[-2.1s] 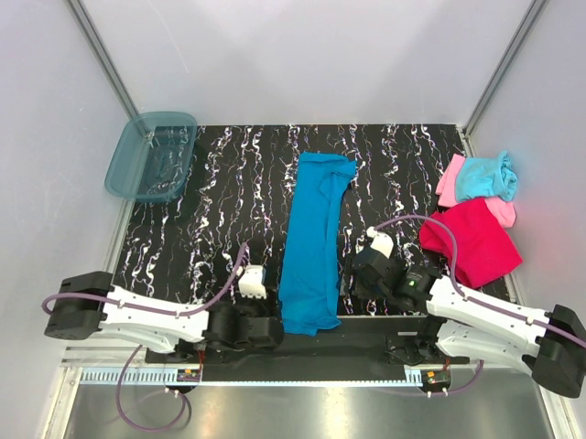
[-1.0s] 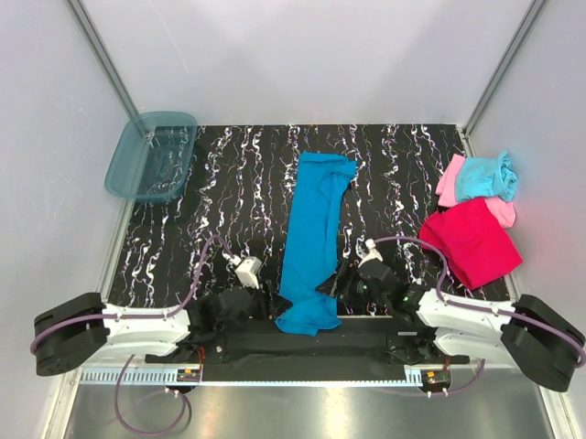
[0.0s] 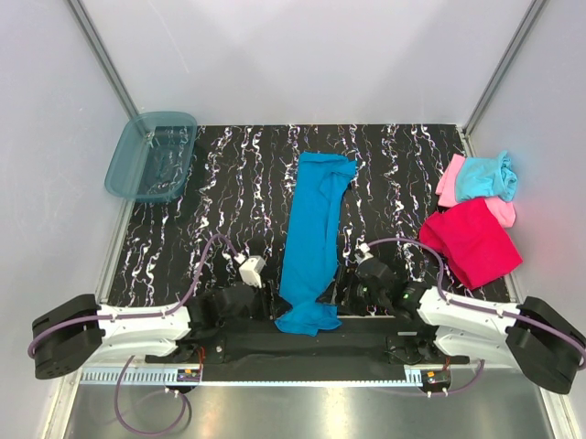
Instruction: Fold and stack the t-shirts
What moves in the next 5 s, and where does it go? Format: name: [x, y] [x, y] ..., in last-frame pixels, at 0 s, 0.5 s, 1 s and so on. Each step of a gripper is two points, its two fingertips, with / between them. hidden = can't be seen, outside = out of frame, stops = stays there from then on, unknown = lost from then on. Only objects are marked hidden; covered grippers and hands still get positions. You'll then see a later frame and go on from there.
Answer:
blue t-shirt: [312, 242] [312, 242] [312, 242] [312, 242] [312, 242] [312, 242] [312, 242] [312, 242] [313, 241] [317, 234] [315, 218]
robot's left gripper: [280, 304]/[291, 305] [275, 300]/[286, 301] [278, 299]/[290, 300] [271, 269]/[293, 269] [291, 214]/[308, 210] [270, 175]/[282, 168] [280, 179]/[291, 173] [299, 180]/[309, 175] [301, 182]/[306, 179] [302, 178]/[304, 177] [291, 156]/[294, 155]
robot's right gripper: [319, 301]/[337, 309] [320, 305]/[339, 313] [310, 298]/[328, 305] [323, 280]/[347, 287] [348, 204]/[369, 217] [343, 180]/[358, 193] [340, 164]/[353, 176] [337, 169]/[349, 181] [339, 179]/[340, 181] [334, 169]/[334, 169] [329, 148]/[329, 148]

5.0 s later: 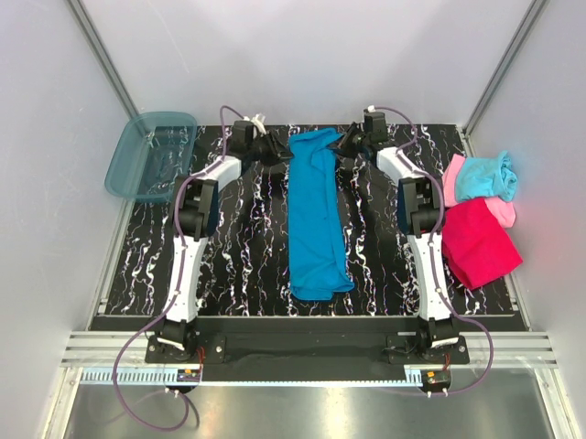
robot's left gripper: [290, 157]/[294, 155] [282, 165]/[293, 158] [259, 149]/[271, 141] [285, 262]/[300, 262] [281, 281]/[296, 282] [278, 280]/[293, 281] [280, 281]/[295, 282] [283, 282]/[291, 282] [285, 280]/[285, 280] [290, 274]/[290, 274] [285, 277]/[291, 278]
robot's right gripper: [329, 148]/[329, 148] [325, 143]/[337, 154] [358, 124]/[374, 136] [349, 258]/[366, 266] [354, 266]/[370, 274] [352, 271]/[368, 279] [326, 274]/[341, 279] [318, 281]/[330, 285] [330, 288]/[330, 288] [326, 274]/[328, 274] [325, 290]/[335, 293]

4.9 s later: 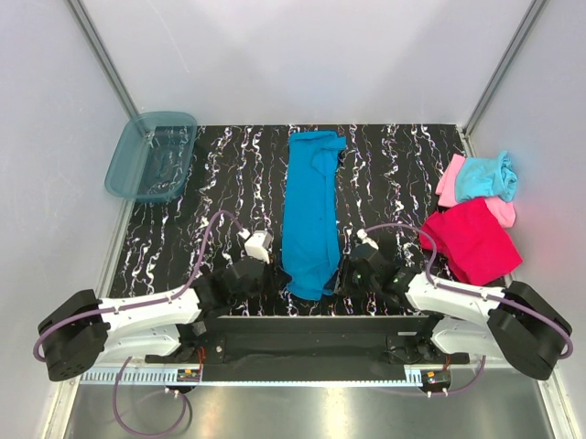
blue t-shirt: [311, 213] [311, 213] [311, 211] [311, 210] [310, 206] [310, 199] [311, 193] stops
robot's left gripper: [286, 277]/[291, 277] [282, 280]/[291, 281] [284, 282]/[284, 282] [285, 282]/[285, 282] [288, 255]/[288, 255] [279, 236]/[279, 236] [282, 222]/[282, 222] [288, 204]/[288, 204] [281, 206]/[295, 204] [275, 211]/[290, 208] [273, 238]/[287, 237]
robot's right gripper: [326, 288]/[335, 291] [316, 292]/[325, 295] [318, 296]/[318, 296] [322, 289]/[322, 289] [315, 265]/[315, 265] [334, 240]/[334, 240] [329, 236]/[329, 236] [327, 214]/[327, 214] [323, 212]/[331, 216] [322, 204]/[330, 208] [339, 236]/[355, 243]

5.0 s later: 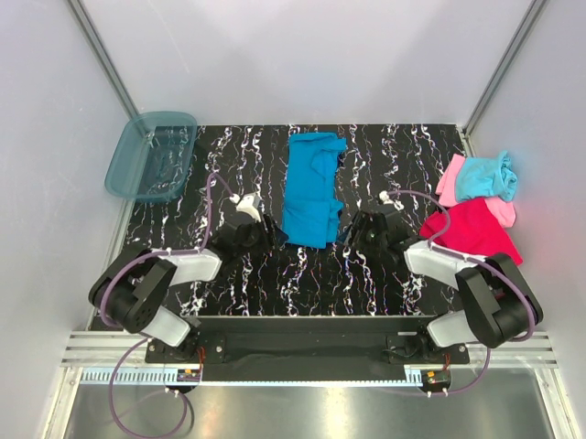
blue t-shirt: [311, 189] [311, 189] [311, 189] [312, 190] [314, 202] [311, 215] [309, 212] [308, 203] [307, 197] [306, 192] [307, 188]
robot's left gripper: [273, 238]/[287, 236] [278, 237]/[289, 235] [281, 235]/[292, 233] [289, 233]/[289, 233] [297, 248]/[297, 248] [291, 258]/[291, 258] [289, 246]/[289, 246] [284, 201]/[284, 201] [289, 189]/[289, 189] [283, 174]/[283, 174] [272, 178]/[287, 174]
robot's right gripper: [340, 238]/[356, 246] [330, 235]/[343, 242] [320, 230]/[332, 237] [322, 237]/[323, 238] [329, 239]/[329, 239] [337, 258]/[337, 258] [330, 234]/[330, 234] [327, 203]/[327, 203] [327, 187]/[327, 187] [320, 174]/[320, 174] [318, 162]/[327, 169]

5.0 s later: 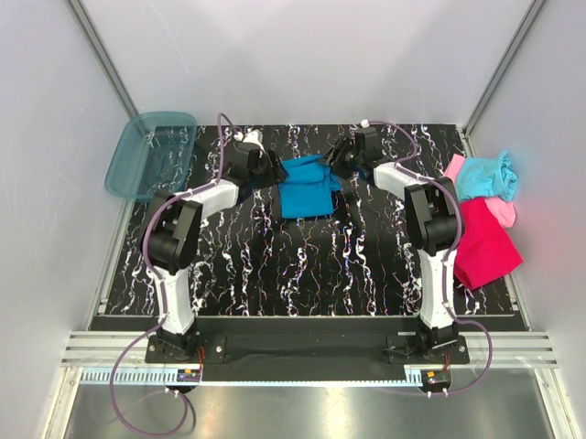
robot's left gripper: [271, 178]/[287, 174] [270, 177]/[289, 173] [270, 225]/[288, 221] [273, 222]/[291, 217] [280, 223]/[297, 219] [281, 228]/[297, 225] [288, 234]/[304, 232] [287, 234]/[304, 232] [285, 239]/[301, 237] [285, 242]/[301, 241] [285, 244]/[301, 244]
robot's right gripper: [318, 162]/[328, 169] [322, 175]/[333, 181] [326, 215]/[338, 221] [324, 209]/[335, 215] [312, 179]/[322, 185] [311, 188]/[321, 193] [310, 180]/[319, 186] [310, 179]/[314, 181] [307, 162]/[307, 162] stops

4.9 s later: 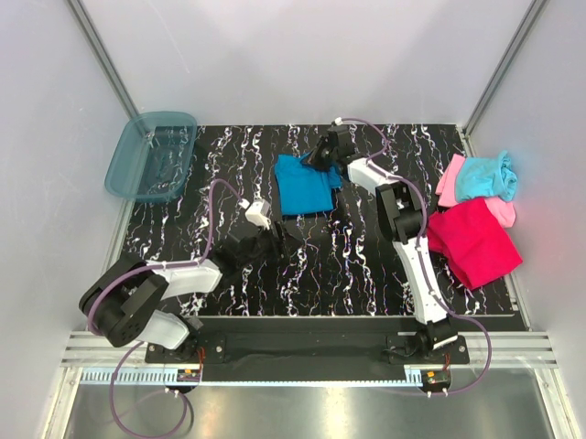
robot's left gripper: [286, 243]/[301, 243] [284, 243]/[300, 244] [282, 238]/[298, 239] [275, 192]/[296, 186] [277, 158]/[296, 153] [266, 163]/[284, 158] [276, 163]/[289, 159] [286, 160]/[286, 160] [287, 149]/[288, 149] [281, 144]/[284, 144] [272, 168]/[281, 164]
robot's right gripper: [303, 162]/[303, 162] [301, 158]/[304, 161] [307, 127]/[319, 136] [336, 176]/[348, 184] [339, 199]/[351, 206] [338, 200]/[349, 207] [338, 201]/[348, 208] [339, 202]/[348, 208] [338, 202]/[346, 208] [338, 203]/[346, 209] [340, 202]/[352, 211]

